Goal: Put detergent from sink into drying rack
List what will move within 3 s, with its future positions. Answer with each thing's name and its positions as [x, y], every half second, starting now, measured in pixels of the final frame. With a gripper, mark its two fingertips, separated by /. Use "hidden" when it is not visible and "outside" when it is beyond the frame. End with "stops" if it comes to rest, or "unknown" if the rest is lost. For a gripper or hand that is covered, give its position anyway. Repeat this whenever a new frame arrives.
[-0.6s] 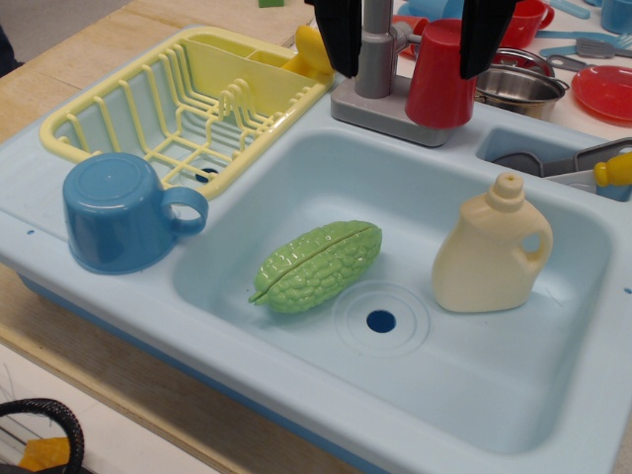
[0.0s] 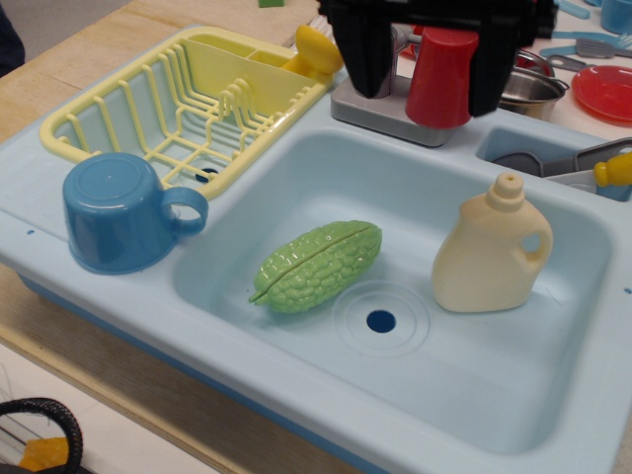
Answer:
cream detergent bottle: [491, 253] [491, 253] [491, 253] [497, 269] [482, 230] [410, 102] [307, 12]
black robot gripper: [370, 97]/[479, 116] [482, 98]/[560, 139] [491, 153]/[548, 197] [479, 212]/[523, 250] [455, 196]/[493, 232] [420, 95]/[461, 132] outside

